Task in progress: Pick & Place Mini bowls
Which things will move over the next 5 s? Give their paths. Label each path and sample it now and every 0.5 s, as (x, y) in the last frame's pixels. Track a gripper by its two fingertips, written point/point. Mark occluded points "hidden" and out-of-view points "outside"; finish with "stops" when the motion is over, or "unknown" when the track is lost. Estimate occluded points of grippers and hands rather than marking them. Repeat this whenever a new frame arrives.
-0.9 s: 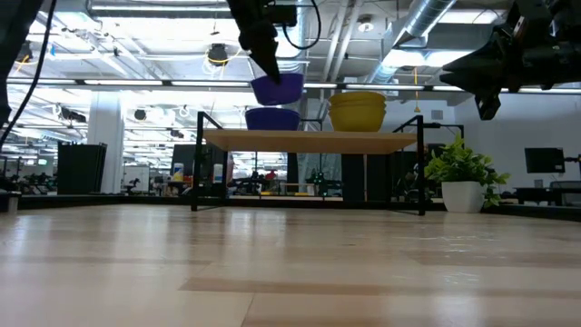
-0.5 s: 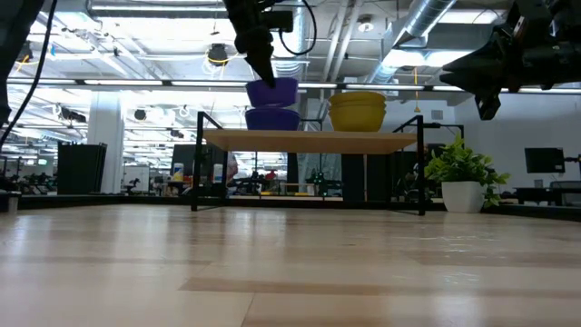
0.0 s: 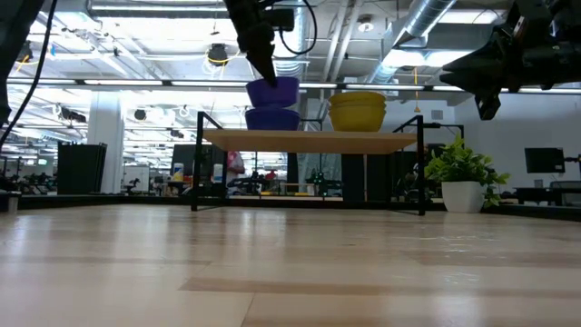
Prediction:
purple mini bowl: (273, 92) (273, 100) (273, 105) (272, 107) (272, 113) (273, 120) stops
robot's left gripper: (274, 84)/(274, 84) (274, 94)/(274, 94) (274, 98)/(274, 99) (274, 98)/(274, 98) (276, 85)/(276, 86) (266, 20)/(269, 15) (229, 8)/outside outside outside outside outside

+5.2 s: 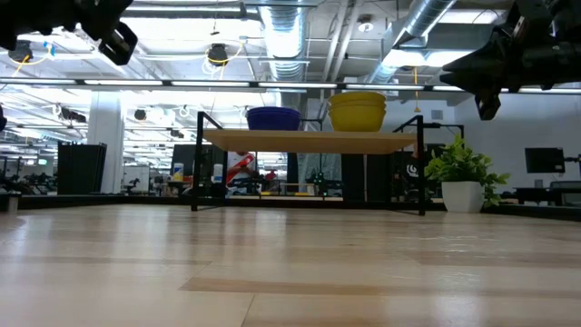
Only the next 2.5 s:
robot's left gripper: outside (129, 19)/(113, 2) (128, 37)/(112, 22) (128, 40)/(112, 26) stops

